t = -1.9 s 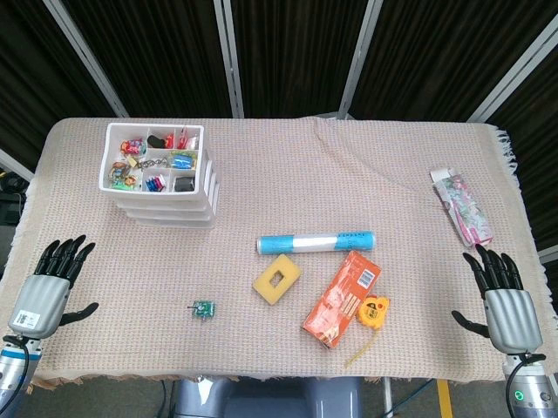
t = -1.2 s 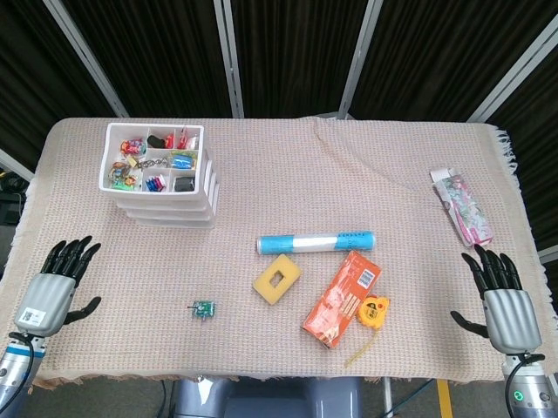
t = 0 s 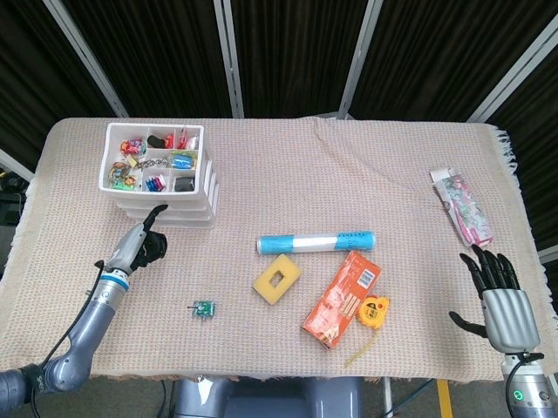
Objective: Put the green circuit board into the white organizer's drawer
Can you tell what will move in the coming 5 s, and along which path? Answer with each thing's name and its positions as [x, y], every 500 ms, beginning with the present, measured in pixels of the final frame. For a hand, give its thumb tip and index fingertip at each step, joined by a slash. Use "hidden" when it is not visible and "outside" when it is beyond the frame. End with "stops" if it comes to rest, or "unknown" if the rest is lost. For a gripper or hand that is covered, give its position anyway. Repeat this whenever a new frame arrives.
clear plastic drawer: [163, 186] [167, 186] [164, 192] [162, 194] [162, 194] [163, 197] [163, 206] [158, 224] stops
left robot hand: [160, 236]/[167, 206] [172, 230]/[182, 207] [166, 241]/[180, 227] [146, 245]/[163, 239] [131, 230]/[147, 207] [132, 234]/[147, 220] [130, 242]/[146, 233] [119, 254]/[138, 246] [118, 248]/[138, 218] [128, 284]/[160, 253] [157, 312]/[185, 270]

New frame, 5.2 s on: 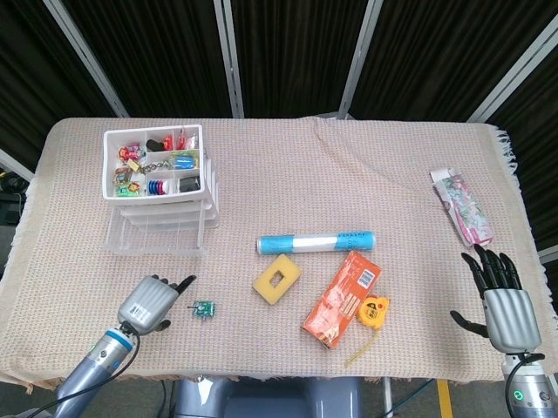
green circuit board: [203, 309] [203, 309] [204, 310] [207, 300] [203, 270] [148, 225] [151, 221] [151, 221] [151, 221] [151, 217] hidden
clear plastic drawer: [158, 224] [158, 224] [158, 224] [158, 224] [158, 224] [158, 224] [158, 224] [158, 224] [158, 224] [158, 219] [160, 198]
left robot hand: [169, 323]/[195, 277] [189, 322]/[211, 283] [198, 321]/[214, 292] [203, 310]/[216, 284] [198, 282]/[209, 257] [144, 236]/[150, 211] [142, 241]/[153, 198] [145, 257]/[168, 239] [148, 265]/[167, 271] [156, 248]/[175, 252] [151, 222]/[171, 224]

